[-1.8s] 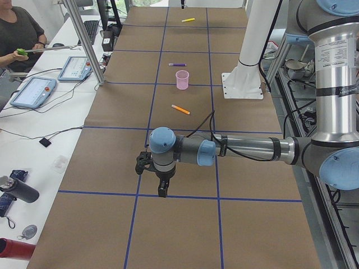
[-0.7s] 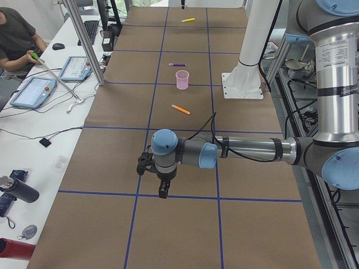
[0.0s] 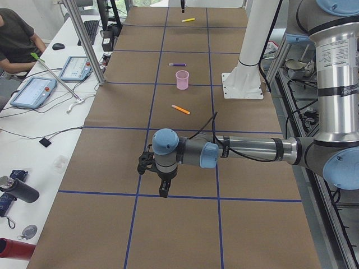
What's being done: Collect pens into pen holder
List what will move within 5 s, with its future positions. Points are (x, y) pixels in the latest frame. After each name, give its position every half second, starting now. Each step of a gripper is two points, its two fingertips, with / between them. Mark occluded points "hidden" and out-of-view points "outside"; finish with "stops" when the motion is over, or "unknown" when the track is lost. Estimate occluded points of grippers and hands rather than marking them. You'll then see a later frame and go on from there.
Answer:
yellow pen: (188, 20) (188, 20) (188, 20) (188, 20) (188, 20) (188, 20) (188, 20) (188, 21) (186, 20) (179, 25) (172, 30)
robot's left gripper: (166, 194)/(171, 175) (166, 193)/(171, 174) (166, 192)/(171, 173) (166, 192)/(171, 173) (166, 192)/(171, 173) (166, 192)/(171, 173) (166, 192)/(171, 173) (165, 190)/(170, 171) (165, 188)/(170, 169) (163, 185)/(169, 166) (163, 185)/(168, 166)
robot's right gripper: (184, 14)/(184, 9) (185, 18)/(182, 13) (187, 20)/(184, 16) (187, 21)/(185, 17) (187, 23)/(185, 20) (187, 23)/(185, 21) (187, 23)/(186, 21) (187, 23)/(187, 22) (185, 23)/(185, 22) (177, 20)/(177, 19) (168, 24)/(169, 24)

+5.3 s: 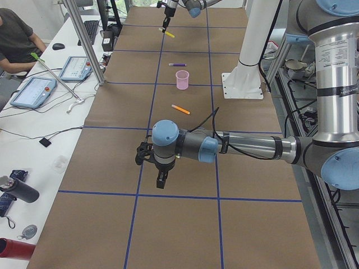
yellow pen: (167, 33) (167, 45) (171, 53) (176, 61) (178, 67) (179, 73) (181, 78) hidden hidden hidden hidden
robot's left gripper: (162, 185)/(168, 167) (162, 185)/(167, 166) (162, 186)/(167, 167) (161, 184)/(165, 165) (161, 184)/(165, 165) (159, 183)/(164, 164) (158, 173)/(162, 155) (157, 148)/(161, 132) (159, 129)/(164, 116) (167, 114)/(172, 103) (174, 107)/(180, 100)
robot's right gripper: (164, 33)/(165, 33) (163, 45)/(164, 44) (168, 53)/(169, 53) (173, 61)/(174, 60) (173, 66)/(173, 65) (174, 67)/(175, 67) (174, 66)/(177, 63) (174, 56)/(178, 52) (174, 47)/(176, 43) (176, 41)/(178, 36) (177, 37)/(178, 32)

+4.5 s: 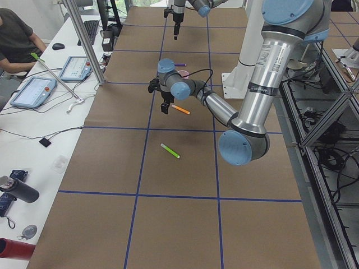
orange pen: (181, 109) (181, 109) (181, 109) (181, 109) (181, 109) (181, 109) (181, 106) (182, 97) (183, 88) (179, 75) (175, 64)
robot's left gripper: (167, 114)/(172, 103) (174, 107)/(180, 100) (172, 105)/(178, 100) (173, 107)/(178, 103) (174, 110)/(179, 106) (175, 111)/(179, 107) (176, 111)/(179, 108) (178, 109)/(180, 107) (179, 89)/(181, 88) (175, 71)/(177, 70) (173, 61)/(174, 61)

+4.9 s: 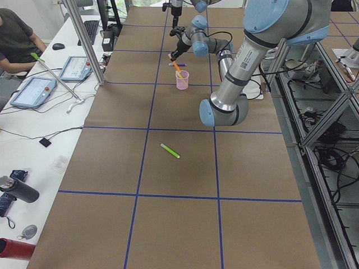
orange pen: (175, 63) (177, 68) (180, 72) (182, 77) stops
robot's left gripper: (172, 61)/(173, 61) (177, 64)/(178, 63) (177, 65)/(178, 64) (176, 65)/(178, 64) (174, 62)/(182, 57) (170, 75)/(178, 68) (172, 91)/(179, 81) stops
robot's right gripper: (175, 34)/(176, 30) (175, 35)/(176, 30) (175, 35)/(176, 30) (175, 35)/(176, 30) (172, 39)/(174, 34) (170, 52)/(172, 47) (173, 61)/(176, 56) (173, 64)/(176, 58) (175, 65)/(176, 62) (176, 67)/(177, 64) (177, 67)/(178, 65)

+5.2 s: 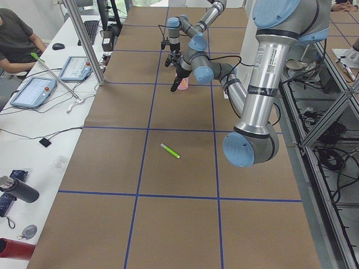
robot's left gripper: (172, 91)/(178, 81) (173, 91)/(178, 80) (173, 94)/(179, 83) (173, 99)/(179, 89) (173, 103)/(178, 93) (172, 105)/(178, 94) (172, 105)/(178, 94) (172, 105)/(178, 94) (172, 105)/(177, 94) (168, 112)/(175, 102) (160, 129)/(171, 121)
robot's right gripper: (177, 67)/(177, 66) (175, 64)/(175, 63) (172, 58)/(173, 57) (174, 60)/(175, 59) (174, 61)/(175, 60) (175, 66)/(176, 64) (175, 69)/(176, 68) (176, 70)/(176, 68) (176, 71)/(178, 64) (175, 66)/(177, 58) (175, 54)/(177, 47)

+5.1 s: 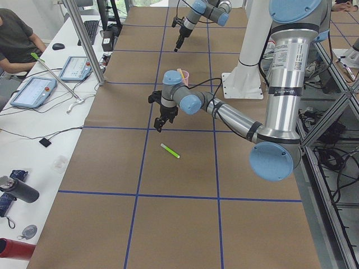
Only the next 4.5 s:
green pen: (170, 151) (170, 151) (170, 151) (170, 151) (170, 151) (170, 151) (170, 151) (170, 148) (171, 138) (171, 127)
robot's left gripper: (160, 131)/(171, 123) (159, 142)/(170, 133) (161, 144)/(172, 134) (159, 147)/(170, 137) (158, 151)/(169, 141) (161, 153)/(169, 144) (163, 151)/(170, 144) (164, 152)/(170, 146) (166, 150)/(168, 148) (166, 135)/(168, 133)
robot's right gripper: (176, 53)/(177, 46) (176, 47)/(178, 40) (173, 38)/(175, 31) (172, 28)/(174, 22) (173, 21)/(174, 16) stops

